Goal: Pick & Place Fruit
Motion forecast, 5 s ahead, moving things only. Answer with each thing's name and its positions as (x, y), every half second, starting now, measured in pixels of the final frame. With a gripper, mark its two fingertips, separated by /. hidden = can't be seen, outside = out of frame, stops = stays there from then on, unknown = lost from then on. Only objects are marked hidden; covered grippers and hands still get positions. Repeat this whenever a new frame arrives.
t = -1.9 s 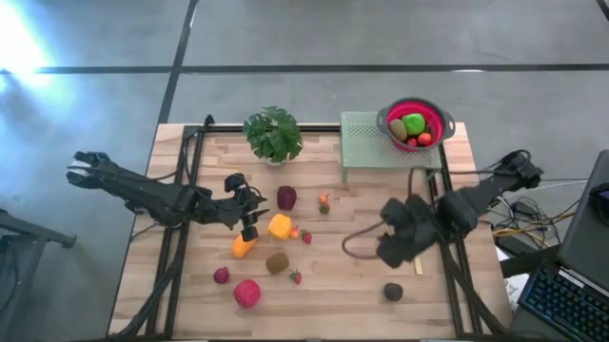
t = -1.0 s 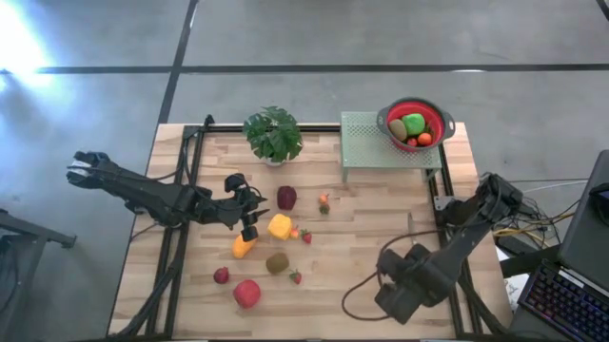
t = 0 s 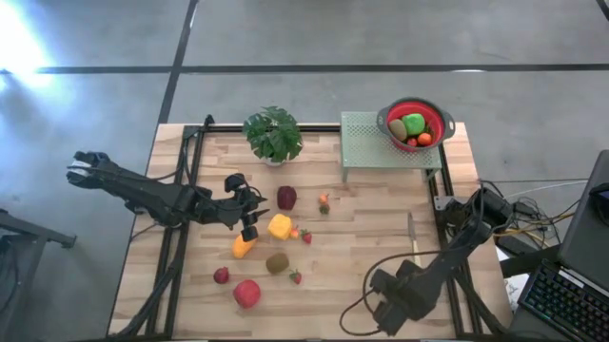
dark avocado: hidden hidden hidden hidden hidden hidden hidden hidden (364, 217) (370, 189) hidden
robot's right gripper: (386, 304)/(398, 285) (388, 303)/(400, 283) (390, 300)/(398, 285) (390, 299)/(398, 285) (389, 297)/(396, 284) (381, 291)/(388, 277) (372, 284)/(378, 270) (362, 273)/(367, 258) (356, 239)/(363, 224) (362, 200)/(371, 186) (376, 146)/(390, 138)

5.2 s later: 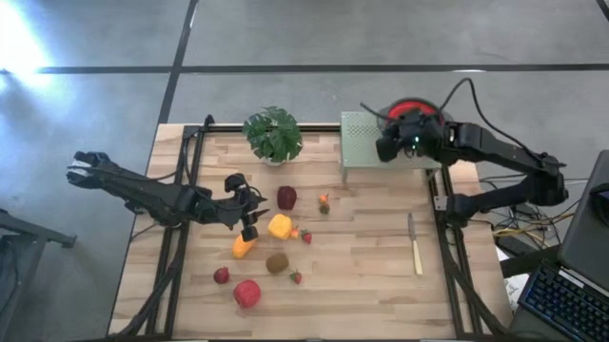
robot's right gripper: (383, 133)/(398, 126) (393, 120)/(408, 114) (396, 116)/(411, 110) (389, 117)/(407, 109) (392, 113)/(412, 105) (386, 126)/(401, 116) (381, 160)/(385, 155) (393, 174)/(393, 174) (400, 187)/(400, 186) (406, 194)/(406, 194) (404, 185)/(405, 185)

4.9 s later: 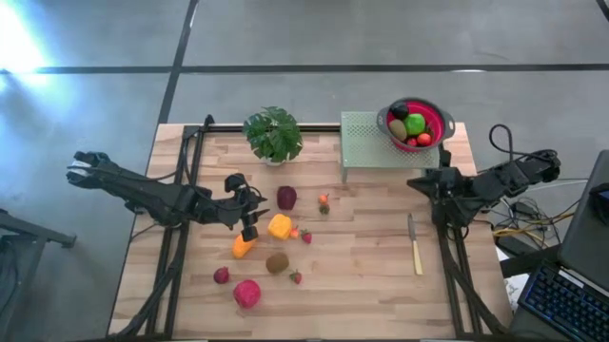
robot's left gripper: (267, 199)/(269, 209) (267, 200)/(269, 209) (263, 210)/(265, 219) (250, 233)/(251, 242) (225, 266)/(227, 272) (218, 272)/(220, 283) (221, 269)/(222, 284) stops
robot's right gripper: (406, 184)/(406, 183) (397, 196)/(397, 196) (395, 201)/(395, 201) stops

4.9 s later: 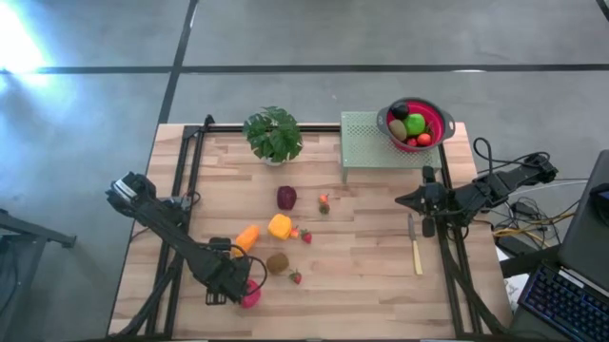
small dark red pomegranate: hidden hidden hidden (255, 235) (276, 225) (298, 221) (306, 215) (309, 215) (310, 218) (310, 217) (326, 211)
robot's left gripper: (220, 267)/(219, 282) (212, 267)/(213, 281) (224, 255)/(228, 268) (252, 226)/(257, 239) (272, 217)/(279, 229) (298, 215)/(302, 227) (303, 209)/(307, 219) (308, 209)/(310, 218) (309, 214)/(309, 224) (309, 212)/(310, 223) (307, 212)/(308, 229)
robot's right gripper: (395, 201)/(395, 201) (395, 201)/(395, 201) (395, 201)/(395, 201) (391, 201)/(391, 201) (369, 222)/(369, 217) (353, 234)/(353, 219) (344, 238)/(347, 212) (329, 242)/(331, 216) (308, 231)/(312, 205) (304, 223)/(306, 205) (313, 219)/(315, 205)

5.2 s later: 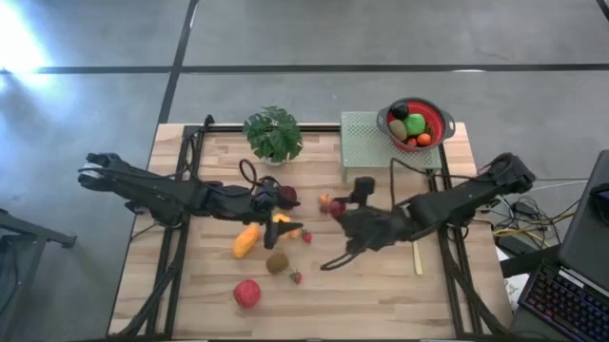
small dark red pomegranate: (336, 208) (387, 144) (405, 112) hidden hidden hidden hidden (420, 106) stops
robot's left gripper: (300, 205)/(303, 224) (296, 194)/(303, 213) (296, 194)/(303, 213) (294, 195)/(300, 214) (294, 196)/(300, 215) (294, 196)/(300, 215) (294, 194)/(300, 214) (287, 199)/(292, 218) (297, 217)/(296, 236) (296, 223)/(294, 241) (295, 226)/(293, 244)
robot's right gripper: (332, 213)/(334, 198) (380, 151)/(388, 138) (399, 116)/(410, 109) (412, 112)/(424, 107) (411, 112)/(424, 106) (412, 108)/(428, 100) (383, 129)/(394, 117) (361, 182)/(366, 168) (359, 193)/(365, 178) stops

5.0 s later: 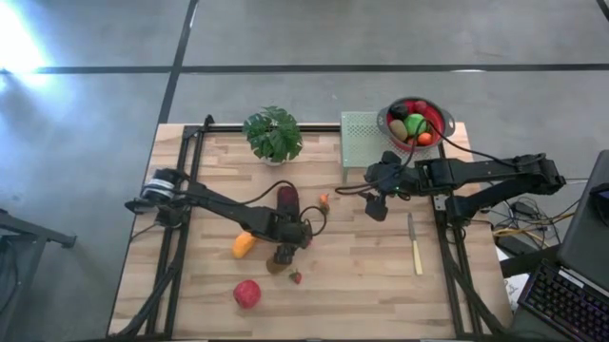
small orange strawberry: hidden hidden hidden hidden (325, 232) (336, 232) (334, 235) (335, 236) (336, 236) (343, 224) (369, 163)
robot's left gripper: (295, 226)/(293, 244) (295, 226)/(294, 243) (295, 230)/(295, 239) (301, 227)/(303, 235) (332, 230)/(333, 239) (341, 228)/(342, 236) (344, 231)/(343, 239) (344, 232)/(343, 241) (344, 230)/(343, 239) (337, 225)/(336, 245) (331, 221)/(331, 242)
robot's right gripper: (358, 194)/(364, 178) (359, 193)/(364, 179) (360, 195)/(365, 182) (351, 230)/(351, 212) (348, 244)/(352, 228) (335, 248)/(339, 234) (331, 242)/(334, 230) (332, 239)/(334, 232) (332, 238)/(334, 231) (337, 230)/(339, 223) (362, 172)/(366, 163)

